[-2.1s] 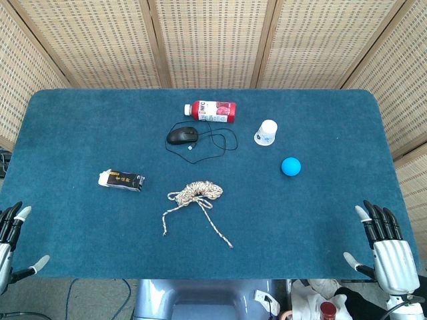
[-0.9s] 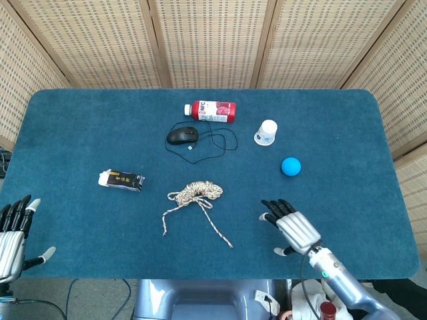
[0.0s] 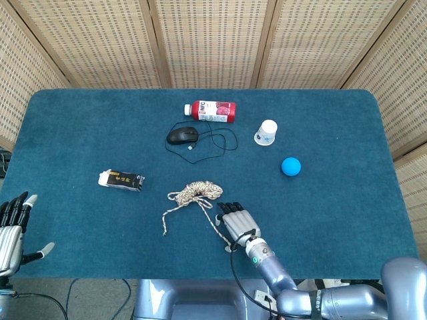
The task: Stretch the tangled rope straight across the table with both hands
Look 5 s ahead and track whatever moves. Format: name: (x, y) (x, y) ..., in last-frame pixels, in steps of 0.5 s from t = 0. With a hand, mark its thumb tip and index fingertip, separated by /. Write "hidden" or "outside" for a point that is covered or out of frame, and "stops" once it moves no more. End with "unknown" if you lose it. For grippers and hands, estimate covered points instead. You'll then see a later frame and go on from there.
left robot hand: (53, 244)/(36, 195) (53, 243)/(37, 194) (53, 243)/(37, 195) (54, 243)/(38, 195) (55, 243)/(39, 195) (55, 243)/(39, 195) (62, 241)/(49, 193) (107, 229)/(112, 188) (135, 219)/(153, 198) (165, 219)/(169, 216) (178, 228)/(182, 226)
right robot hand: (226, 249)/(218, 223) (223, 244)/(216, 224) (225, 227)/(222, 218) (228, 223)/(225, 216) (229, 224)/(226, 217) (229, 224)/(226, 217) (230, 221)/(227, 214) (231, 220)/(228, 213) (232, 219)/(229, 212) (233, 217)/(231, 210) (236, 215)/(233, 209)

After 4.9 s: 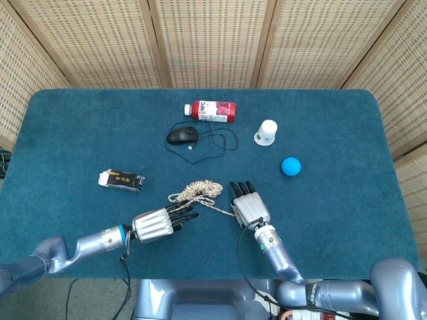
left robot hand: (177, 227)/(181, 225) (179, 231)/(183, 229) (173, 228)/(178, 227) (172, 229)/(176, 227) (175, 231)/(179, 230) (176, 231)/(180, 230) (165, 220)/(169, 218) (139, 196)/(143, 194) (107, 183)/(112, 179) (92, 182)/(97, 177) (83, 186)/(90, 159)
right robot hand: (236, 215)/(233, 209) (237, 215)/(234, 209) (237, 215)/(235, 209) (237, 215)/(234, 209) (237, 215)/(234, 209) (237, 216)/(235, 210) (239, 211)/(237, 205) (250, 195)/(247, 189) (272, 180)/(270, 174) (283, 175)/(281, 169) (281, 183)/(278, 155)

